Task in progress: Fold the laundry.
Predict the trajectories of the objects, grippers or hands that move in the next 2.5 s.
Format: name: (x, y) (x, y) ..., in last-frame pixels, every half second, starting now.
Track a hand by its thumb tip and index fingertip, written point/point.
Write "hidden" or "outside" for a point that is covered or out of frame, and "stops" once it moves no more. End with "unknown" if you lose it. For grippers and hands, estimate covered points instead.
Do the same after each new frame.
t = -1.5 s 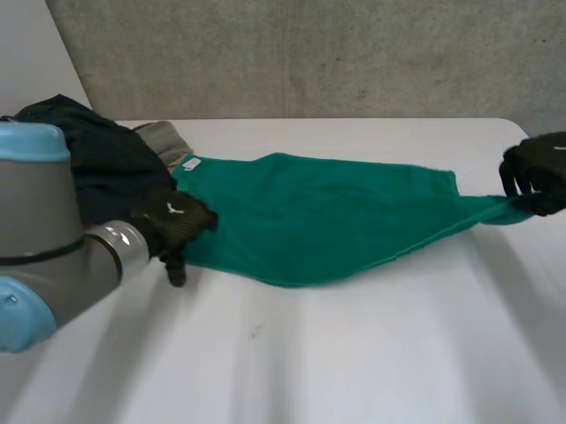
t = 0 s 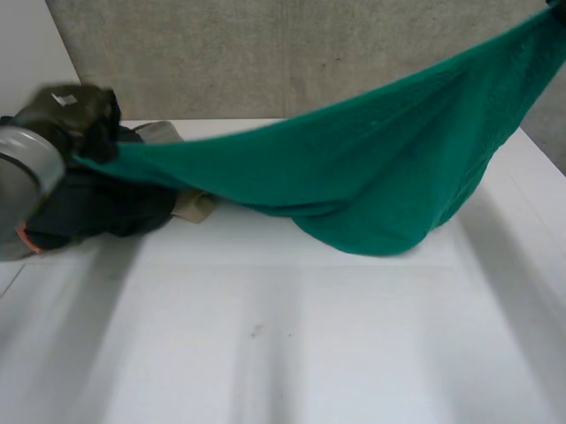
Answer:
green towel: (378, 155) (340, 204) (344, 67) (345, 97) (342, 179) (341, 245)
left gloved robot hand: (106, 150)/(108, 159) (150, 141)/(146, 150) outside outside outside (199, 192)/(188, 209)
right gloved robot hand: (555, 8)/(562, 17) (533, 116)/(545, 123) outside outside outside (519, 196)/(529, 208)

